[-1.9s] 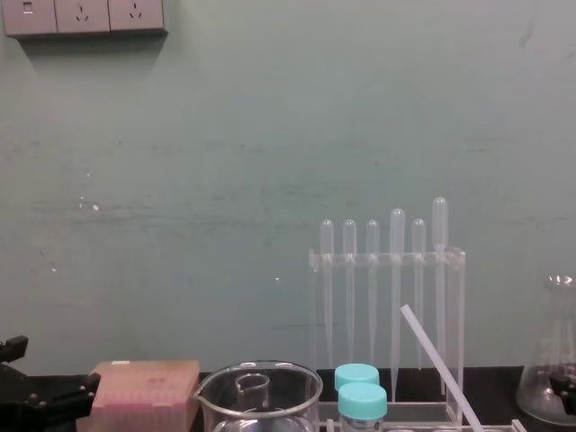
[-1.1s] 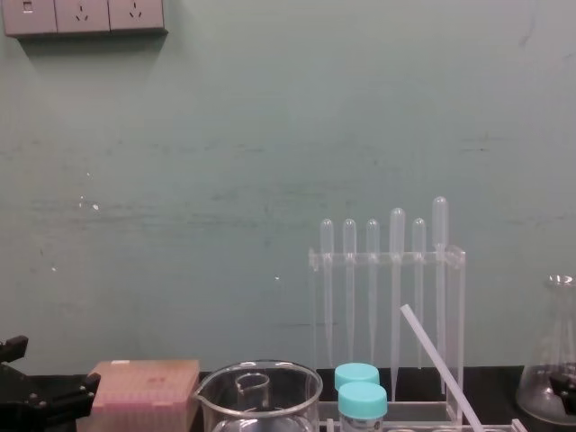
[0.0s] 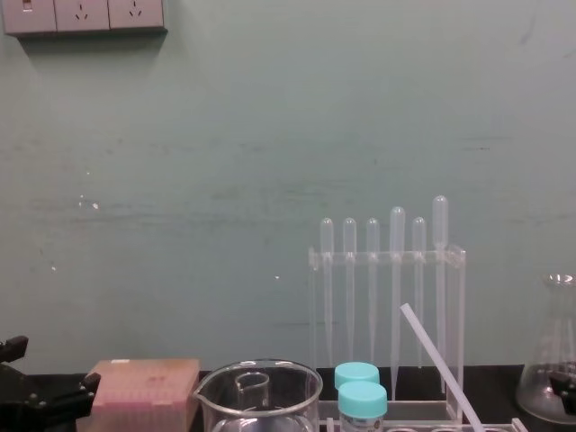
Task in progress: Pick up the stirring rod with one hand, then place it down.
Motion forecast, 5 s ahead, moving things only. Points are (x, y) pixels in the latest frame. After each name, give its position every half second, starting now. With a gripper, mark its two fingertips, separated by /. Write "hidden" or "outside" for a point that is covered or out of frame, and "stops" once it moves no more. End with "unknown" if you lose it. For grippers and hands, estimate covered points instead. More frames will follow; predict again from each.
white stirring rod: (470, 414) (470, 414) (470, 414) (470, 414) (470, 414) (470, 414) (470, 414) (471, 413) (472, 412) (478, 376) (473, 281)
right black gripper: (553, 382)/(574, 337) (557, 359)/(574, 313) (498, 320)/(540, 266) (430, 324)/(487, 273) (403, 383)/(454, 343) (403, 385)/(452, 349) (410, 378)/(446, 352) (419, 374)/(445, 356) (429, 371)/(443, 360) (438, 328)/(451, 320) (443, 226)/(456, 218)

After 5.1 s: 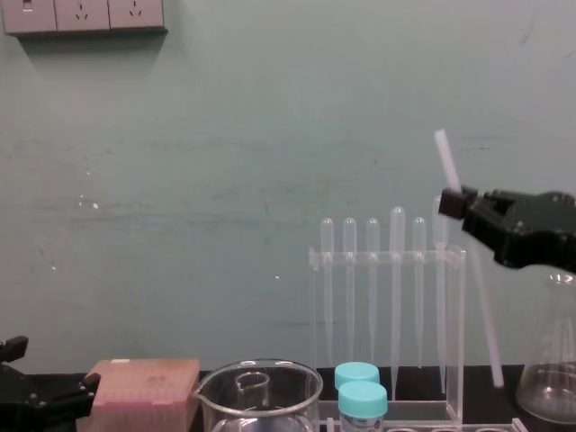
white stirring rod: (472, 259) (529, 266) (533, 275) (537, 283) (537, 283) (537, 283) (537, 283) (537, 283) (537, 283) (537, 283) (529, 282)
right black gripper: (444, 203)/(457, 195) (504, 210)/(521, 202) (507, 218)/(524, 210) (510, 226)/(527, 219) (509, 225)/(527, 218) (509, 225)/(527, 218) (509, 225)/(527, 218) (509, 225)/(527, 218) (509, 225)/(527, 218) (509, 225)/(527, 218) (501, 224)/(518, 217)

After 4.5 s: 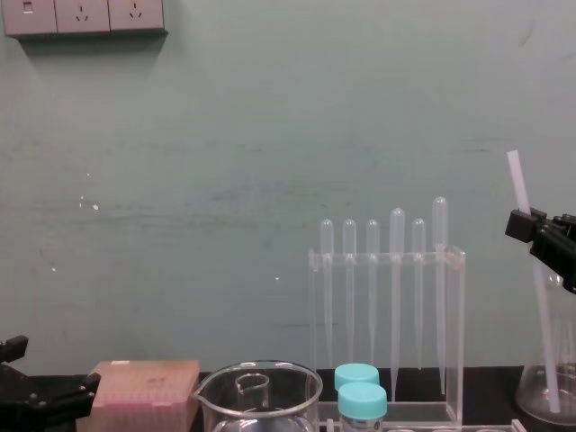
white stirring rod: (537, 283) (529, 282) (521, 281) (512, 281) (499, 327) (486, 374) (475, 412) (471, 413) stops
right black gripper: (509, 225)/(527, 218) (501, 224)/(518, 217) (493, 223)/(510, 215) (485, 221)/(502, 214) (468, 273)/(484, 265) (452, 324)/(466, 316) (437, 365)/(451, 355) (430, 368)/(448, 350) (423, 371)/(445, 344) (481, 365)/(495, 334) (539, 360)/(546, 324)

